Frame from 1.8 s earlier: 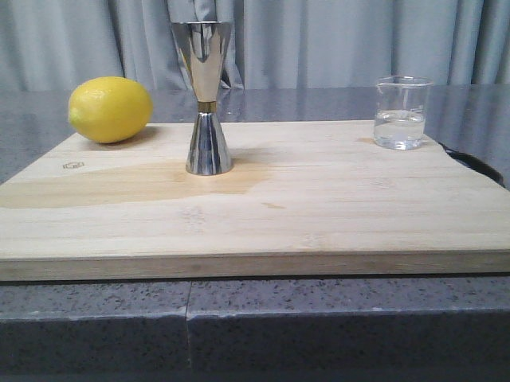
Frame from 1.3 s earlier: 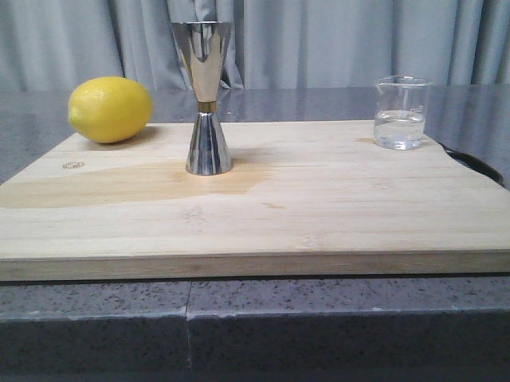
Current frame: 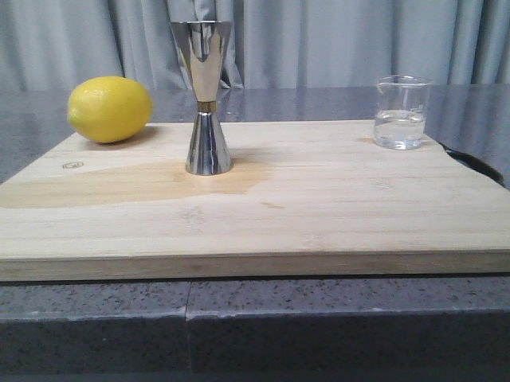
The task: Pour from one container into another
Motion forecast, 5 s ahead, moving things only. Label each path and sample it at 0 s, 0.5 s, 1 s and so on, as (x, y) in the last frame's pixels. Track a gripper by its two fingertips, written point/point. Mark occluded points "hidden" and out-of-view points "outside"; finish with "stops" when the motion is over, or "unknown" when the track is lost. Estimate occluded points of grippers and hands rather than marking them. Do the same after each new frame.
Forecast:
robot's left gripper: outside outside outside outside outside outside outside/(21, 36) (85, 47)/(93, 34) (161, 73)/(172, 66) (231, 107)/(246, 106) (245, 103)/(253, 102)

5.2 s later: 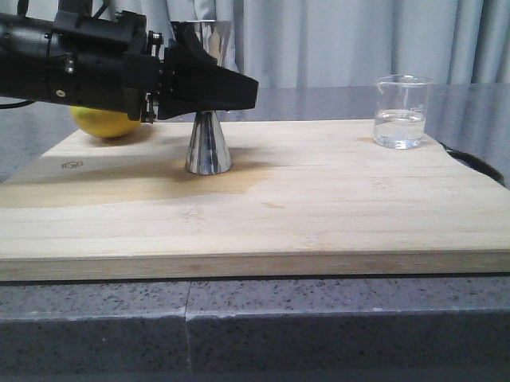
steel double-cone jigger: (206, 97) (199, 62) (192, 27) (189, 9) stops
small clear glass beaker: (401, 112) (401, 112) (401, 112) (401, 112) (401, 112) (401, 112) (401, 112) (399, 111) (397, 111) (407, 81) (420, 8)
robot's left gripper: (247, 96)/(254, 95) (249, 85)/(256, 83) (244, 5)/outside outside stops
robot's right gripper: outside outside outside outside (463, 50)/outside (390, 77)/(453, 65) (371, 116)/(429, 107) (362, 131)/(418, 123) (374, 129)/(409, 124) (387, 105)/(423, 101) (394, 2)/outside

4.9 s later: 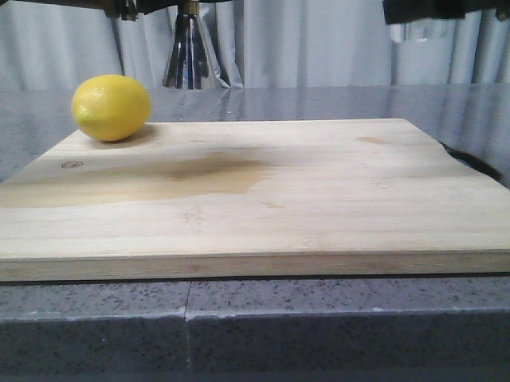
robot's right gripper: (398, 32)/(434, 22) outside outside outside outside outside outside outside outside outside outside

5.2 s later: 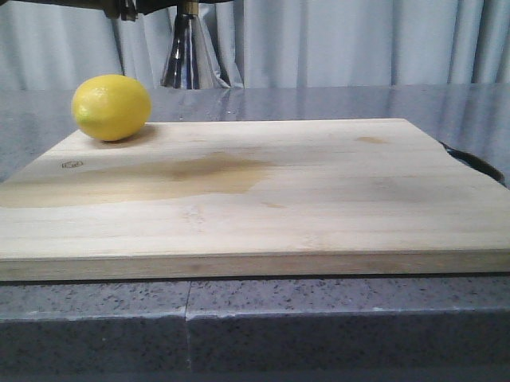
small clear glass beaker: hidden hidden hidden hidden hidden hidden (427, 20) (395, 79) (394, 105) (398, 110) (398, 110)
robot's right gripper: outside outside outside outside outside outside (403, 40)/(431, 31) (375, 108)/(400, 97) (375, 127)/(399, 115) (377, 132)/(403, 120) (375, 127)/(414, 113)

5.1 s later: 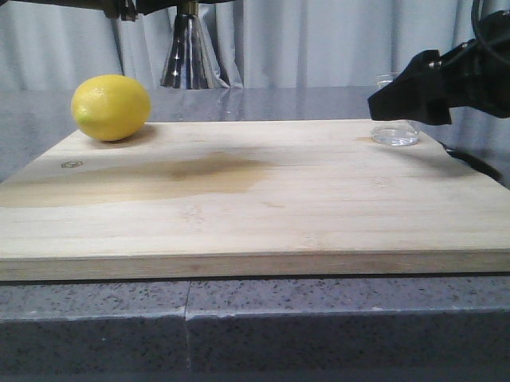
steel double-cone jigger: (187, 10) (187, 10) (187, 10) (187, 10) (187, 10) (187, 10) (189, 16) (195, 44) (200, 65) (201, 70) (203, 88)
robot's left gripper: outside outside outside outside outside outside outside (244, 8)/(250, 5) (248, 54)/(254, 56) (248, 53)/(254, 56) (251, 83)/(256, 86)
robot's right gripper: (382, 126)/(422, 113) (450, 120)/(506, 104) outside outside outside outside stops

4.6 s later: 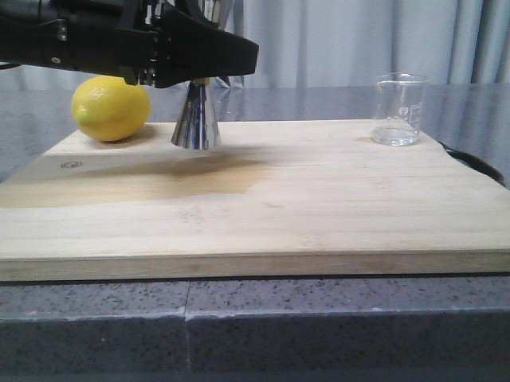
steel double-cone jigger: (201, 71) (204, 92) (209, 89) (214, 87) (217, 86) (216, 91) (211, 94) (204, 96) stops
robot's left gripper: (248, 55)/(254, 58) (251, 82)/(257, 85) (253, 71)/(259, 74) (257, 70)/(263, 73) (263, 76)/(269, 80) (263, 81)/(268, 86) (263, 88)/(267, 94) (246, 98)/(249, 104) (239, 108)/(245, 121) (143, 36)/(152, 48) outside

